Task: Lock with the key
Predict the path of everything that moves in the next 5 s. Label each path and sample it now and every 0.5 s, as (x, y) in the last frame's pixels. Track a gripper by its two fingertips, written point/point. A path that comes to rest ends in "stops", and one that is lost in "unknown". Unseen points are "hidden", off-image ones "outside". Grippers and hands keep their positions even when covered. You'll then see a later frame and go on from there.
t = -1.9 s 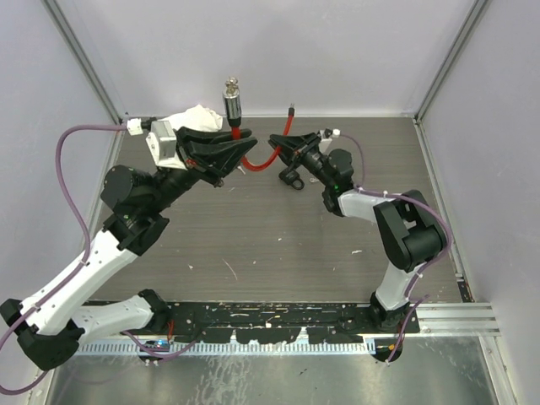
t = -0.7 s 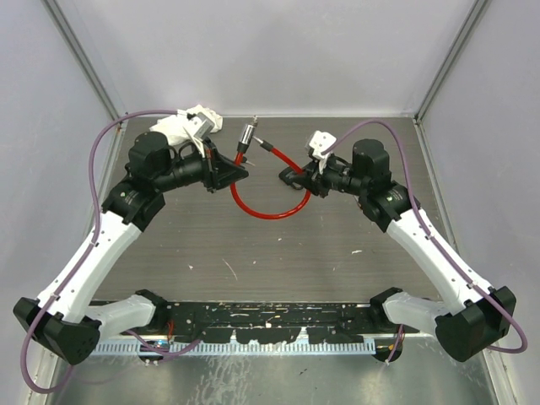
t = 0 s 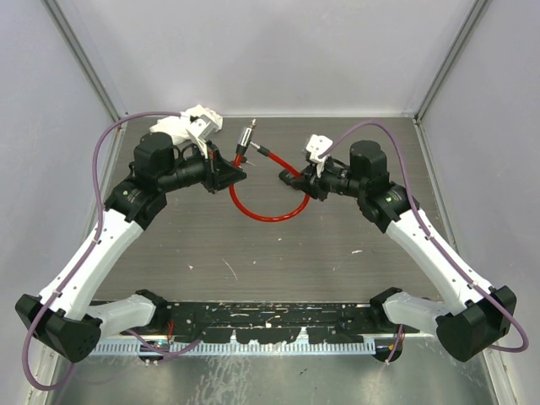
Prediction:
red cable lock: (269, 178) (269, 179) (269, 184) (269, 195) (265, 203) (264, 205) (265, 210) (268, 222) (271, 230) (275, 233) (279, 234)
small silver keys: (253, 124) (255, 128) (255, 133) (253, 146) (256, 154) (260, 156) (265, 162) hidden hidden hidden hidden
robot's left gripper: (242, 171)/(244, 173) (242, 173)/(244, 174) (242, 180)/(244, 182) (240, 193)/(242, 196) (234, 194)/(236, 197) (234, 192)/(236, 195) (241, 197)/(242, 201) (257, 219)/(258, 223) (260, 214)/(260, 218) (264, 217)/(264, 220) (265, 218)/(266, 221)
robot's right gripper: (291, 182)/(293, 178) (291, 183)/(293, 179) (292, 186)/(294, 182) (293, 199)/(295, 195) (288, 215)/(289, 211) (289, 214)/(291, 211) (288, 221)/(289, 218) (289, 240)/(291, 237) (288, 236)/(290, 232) (294, 239)/(297, 225) (319, 242)/(322, 225)

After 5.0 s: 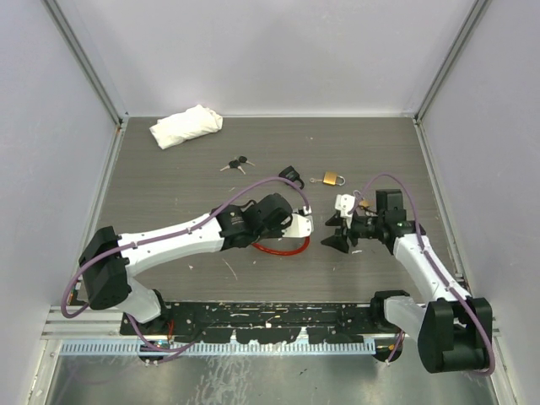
robot's left gripper: (265, 218)/(266, 221) (262, 223)/(262, 226) (262, 225)/(263, 228) (263, 226)/(263, 229) (264, 226)/(264, 229) (267, 229)/(267, 232) (268, 231)/(268, 235) (269, 227)/(270, 230) (273, 229)/(273, 233) (267, 235)/(267, 238) (267, 236)/(267, 238)
robot's right gripper: (322, 241)/(325, 223) (328, 206)/(334, 194) (309, 216)/(313, 213) (302, 220)/(307, 219) (301, 223)/(303, 222) (308, 224)/(308, 224) (307, 223)/(307, 222) (308, 214)/(307, 214) (312, 216)/(312, 216) (307, 218)/(307, 217) (307, 215)/(307, 214)

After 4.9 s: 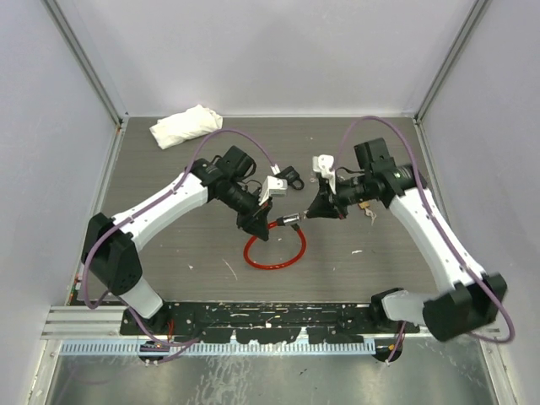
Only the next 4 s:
red cable lock: (274, 242) (280, 245) (265, 237) (247, 225) (228, 221) (225, 228) (222, 235) stops
small silver keys: (305, 215) (315, 221) (308, 214) (312, 227) (292, 247) (287, 249) (281, 251) stops
robot's left gripper: (268, 236)/(268, 238) (275, 235)/(274, 238) (255, 232)/(255, 235) (237, 222)/(239, 223) (209, 221)/(212, 219) (165, 218)/(190, 205) (153, 167)/(179, 167) (148, 163)/(172, 175) (152, 166)/(176, 177)
robot's right gripper: (307, 214)/(307, 214) (320, 221)/(320, 220) (317, 214)/(317, 213) (321, 228)/(322, 228) (291, 246)/(292, 245) (280, 219)/(289, 201) (321, 150)/(350, 117) (324, 156)/(353, 126) (331, 151)/(362, 126)

